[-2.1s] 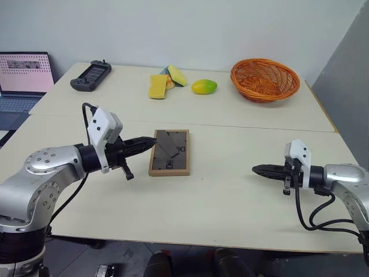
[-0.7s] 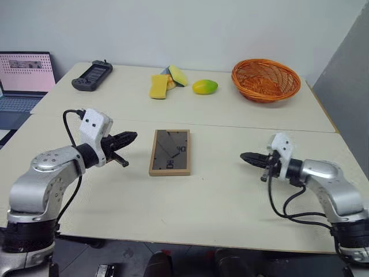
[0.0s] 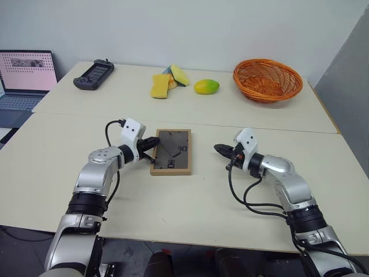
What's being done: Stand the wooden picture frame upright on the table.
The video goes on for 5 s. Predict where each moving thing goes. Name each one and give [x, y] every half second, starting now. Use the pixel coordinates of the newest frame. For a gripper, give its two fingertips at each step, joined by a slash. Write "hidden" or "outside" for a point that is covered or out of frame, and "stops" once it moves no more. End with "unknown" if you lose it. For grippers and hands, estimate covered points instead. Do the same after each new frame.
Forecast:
wooden picture frame: [171, 152] [172, 152] [182, 154] [192, 157] [198, 159] [198, 159] [200, 160] [203, 160] [206, 160] [211, 160] [215, 161]
left gripper: [160, 139]/[159, 141] [157, 138]/[156, 140] [173, 142]/[172, 144] [190, 147]/[189, 149] [194, 149]/[193, 151] [165, 140]/[164, 142] [177, 151]/[176, 154] [189, 157]/[187, 159] [199, 160]/[197, 162] [197, 161]/[196, 163] [194, 162]/[193, 164]
right gripper: [214, 146]/[215, 148] [209, 147]/[210, 149] [215, 153]/[216, 155] [222, 160]/[223, 162] [227, 164]/[228, 165] [230, 163]/[231, 164] [230, 164]/[232, 166] [231, 166]/[232, 168] [232, 165]/[233, 167] [234, 164]/[235, 166] [236, 164]/[237, 166]

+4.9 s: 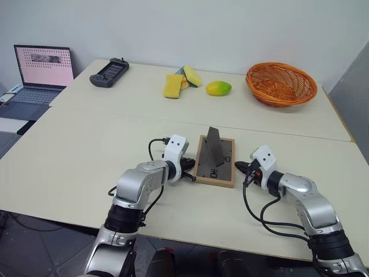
wooden picture frame: [215, 160] [216, 161] [217, 161] [217, 161] [217, 161] [215, 160] [213, 158] [210, 157] [210, 155] [210, 155] [213, 152]
left gripper: [197, 162]/[195, 164] [185, 162]/[184, 164] [192, 166]/[189, 169] [196, 167]/[185, 172] [204, 166]/[191, 174] [207, 165]/[194, 174] [208, 165]/[194, 174] [209, 164]/[195, 174] [208, 161]/[195, 172] [206, 160]/[196, 170] [204, 160]/[197, 166]
right gripper: [235, 163]/[236, 165] [239, 167]/[240, 168] [242, 168]/[243, 170] [244, 171]/[245, 173] [243, 172]/[244, 174] [236, 171]/[237, 173] [231, 171]/[232, 173] [225, 171]/[226, 173] stops

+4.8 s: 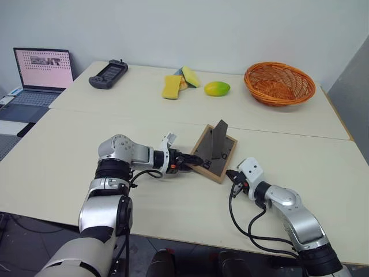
wooden picture frame: [213, 153] [214, 150] [212, 133] [214, 129] [218, 134] [215, 134] [216, 132] [219, 132] stops
left gripper: [204, 162]/[197, 167] [204, 158]/[197, 164] [200, 143]/[194, 149] [199, 142]/[193, 149] [201, 147]/[194, 155] [199, 147]/[194, 155] [201, 144]/[195, 153] [202, 144]/[195, 152] stops
right gripper: [225, 171]/[227, 173] [226, 171]/[227, 173] [237, 169]/[238, 171] [254, 164]/[255, 166] [266, 147]/[267, 149] [258, 135]/[259, 139] [255, 127]/[254, 133] [253, 121]/[251, 130] [247, 119]/[244, 131] [240, 119]/[238, 132] [236, 115]/[238, 128]

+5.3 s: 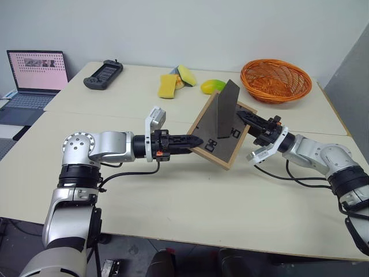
wooden picture frame: [222, 129] [221, 133] [220, 137] [215, 135] [199, 116] [204, 124] [206, 135] [207, 140] [208, 143] stops
left gripper: [204, 141]/[196, 151] [194, 137]/[188, 143] [183, 131]/[178, 133] [174, 131]/[168, 128] [171, 149]/[162, 143] [168, 153]/[159, 146] [167, 154]/[158, 146] stops
right gripper: [236, 113]/[239, 125] [236, 116]/[239, 127] [235, 120]/[238, 129] [229, 121]/[232, 129] [206, 117]/[211, 125] [204, 145]/[211, 142] [203, 161]/[212, 155] [203, 165]/[212, 159] [203, 168]/[213, 161] [203, 172]/[214, 162] [203, 174]/[214, 162]

